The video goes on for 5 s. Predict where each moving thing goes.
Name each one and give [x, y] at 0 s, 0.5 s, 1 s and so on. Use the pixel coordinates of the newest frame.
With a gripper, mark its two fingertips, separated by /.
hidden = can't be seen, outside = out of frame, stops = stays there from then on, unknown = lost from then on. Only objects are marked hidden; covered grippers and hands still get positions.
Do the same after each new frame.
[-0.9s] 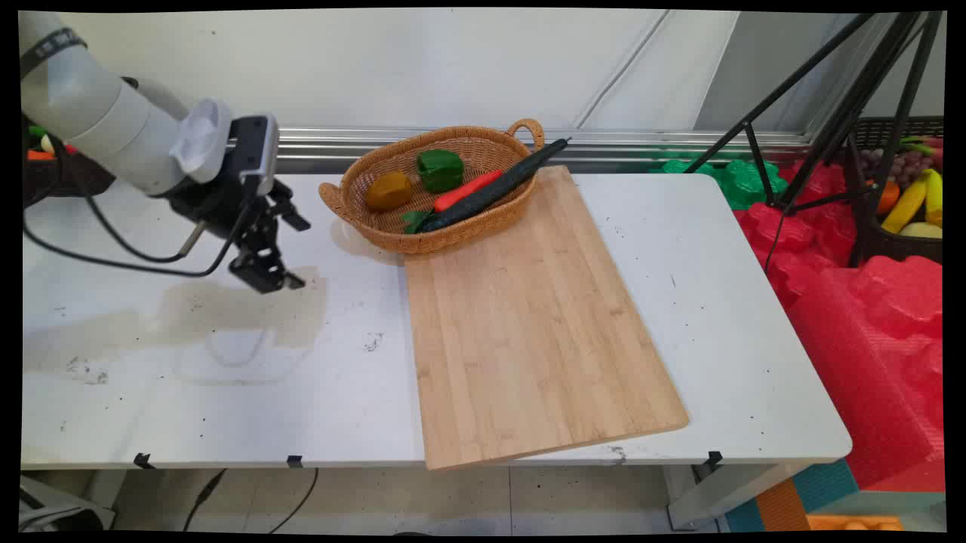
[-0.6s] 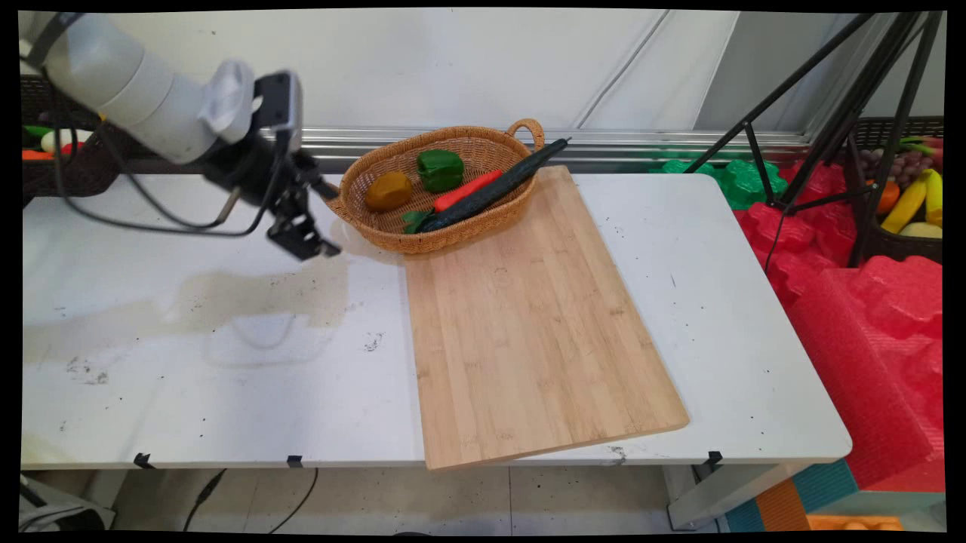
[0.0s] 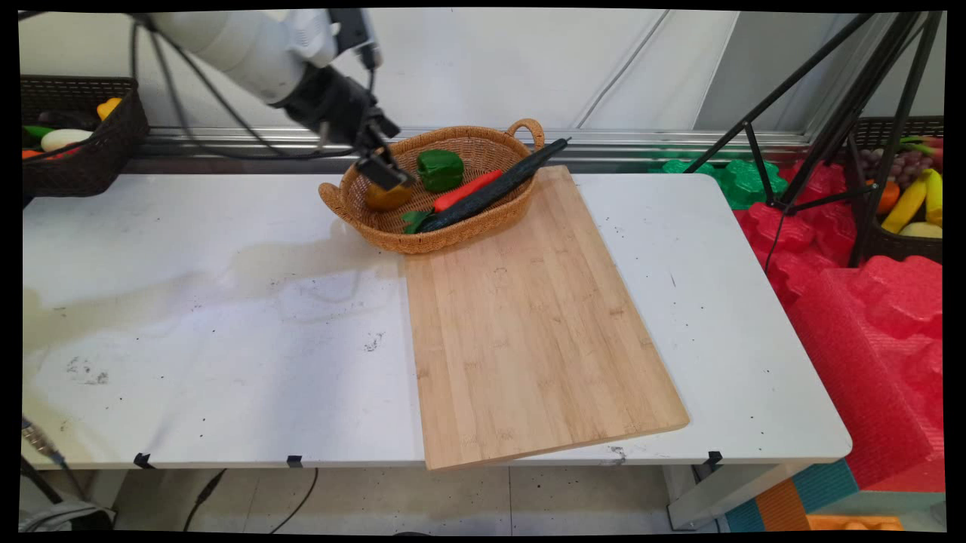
dark green cucumber: [491, 192] [491, 192] [491, 192] [491, 192] [488, 188] [490, 168] [505, 129] [522, 98] [558, 116] [576, 188] [585, 268]
black robot gripper: [412, 183]/[397, 134] [450, 185]/[434, 146] [482, 191]/[464, 160] [492, 203]/[475, 176] [498, 205]/[482, 179] [508, 188]/[491, 160] [523, 154]/[506, 124] [540, 130]/[524, 96] [562, 163]/[554, 121] [573, 237]/[572, 192] [575, 312]/[576, 272]

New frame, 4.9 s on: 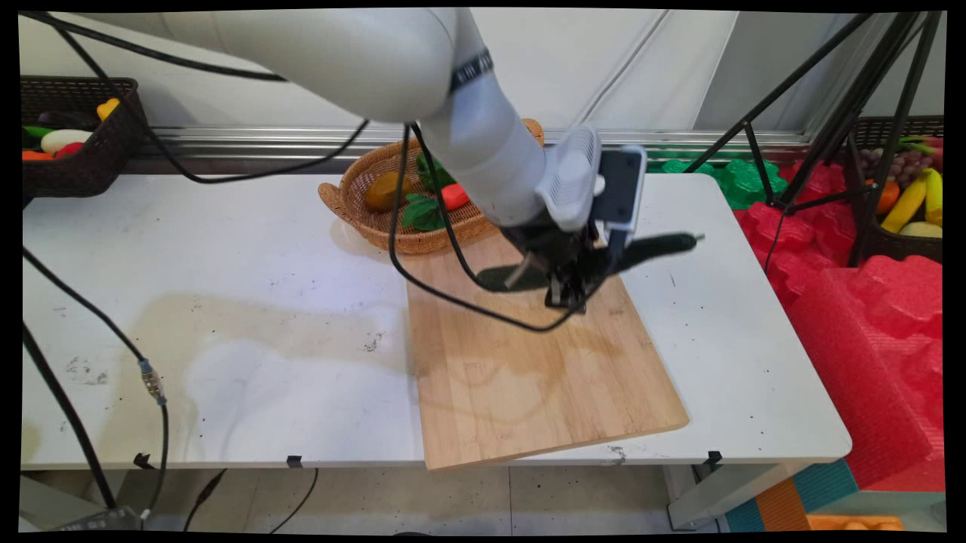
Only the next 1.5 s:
dark green cucumber: [586, 264] [580, 293] [575, 322] [571, 348]
black robot gripper: [575, 309]/[577, 268] [571, 334]/[575, 295] [568, 359]/[574, 322] [565, 382]/[572, 347]

